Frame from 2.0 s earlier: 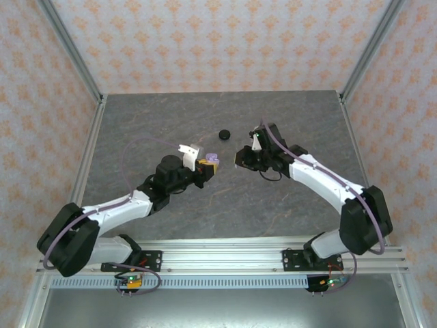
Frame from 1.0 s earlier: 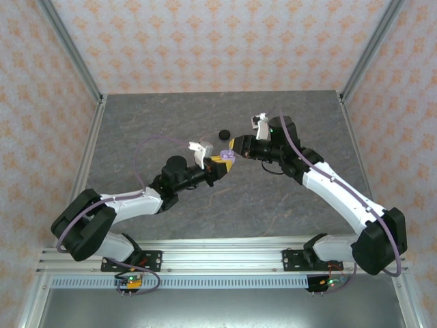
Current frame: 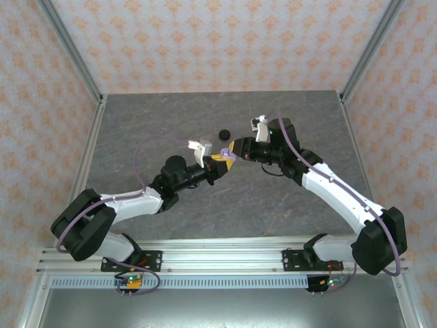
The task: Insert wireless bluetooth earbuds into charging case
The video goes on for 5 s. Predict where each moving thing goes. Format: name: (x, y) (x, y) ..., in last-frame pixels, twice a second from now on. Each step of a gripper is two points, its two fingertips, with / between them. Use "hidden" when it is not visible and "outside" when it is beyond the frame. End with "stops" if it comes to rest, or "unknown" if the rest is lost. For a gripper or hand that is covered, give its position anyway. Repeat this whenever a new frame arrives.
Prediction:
purple charging case: (228, 154) (227, 154) (226, 154) (226, 156) (225, 159) (227, 164) (230, 168) (230, 169) (229, 169) (227, 163) (223, 149)
purple earbud: (230, 153) (229, 153) (228, 154) (228, 156) (229, 159) (230, 166) (232, 170) (233, 171) (233, 172) hidden hidden
left gripper: (234, 160)/(223, 156) (233, 159)/(222, 156) (232, 159)/(221, 155) (231, 161)/(221, 157) (229, 165)/(220, 159) (229, 172)/(221, 165) (231, 176)/(223, 170) (231, 177)/(224, 171) (231, 175)/(223, 169) (229, 168)/(222, 161) (226, 154)/(222, 146)
right gripper: (229, 151)/(229, 148) (228, 152)/(229, 149) (227, 152)/(228, 150) (230, 152)/(231, 149) (234, 152)/(235, 149) (234, 154)/(234, 151) (229, 159)/(229, 156) (227, 162)/(227, 159) (228, 163)/(228, 159) (236, 163)/(236, 160) (255, 162)/(256, 159)

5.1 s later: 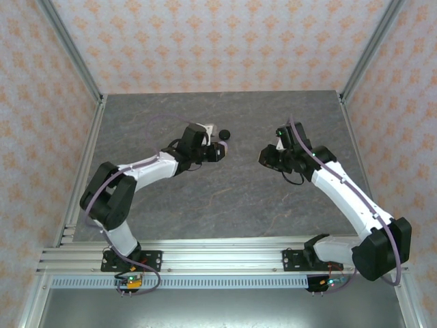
purple charging case: (222, 146) (224, 148) hidden hidden hidden (224, 156) stops
left gripper: (225, 152)/(222, 143) (228, 152)/(223, 144) (229, 154)/(222, 148) (221, 154)/(217, 146) (213, 154)/(212, 144) (202, 155)/(197, 145) (181, 157)/(163, 153) (161, 160)/(129, 161) (153, 153)/(118, 158) (159, 150)/(127, 154) (160, 152)/(128, 155)
right gripper: (259, 162)/(259, 159) (259, 167)/(261, 163) (259, 167)/(260, 163) (263, 168)/(264, 164) (268, 169)/(268, 165) (275, 169)/(279, 166) (287, 167)/(302, 166) (300, 165)/(325, 167) (302, 158)/(333, 164) (299, 150)/(330, 158) (297, 151)/(330, 163)

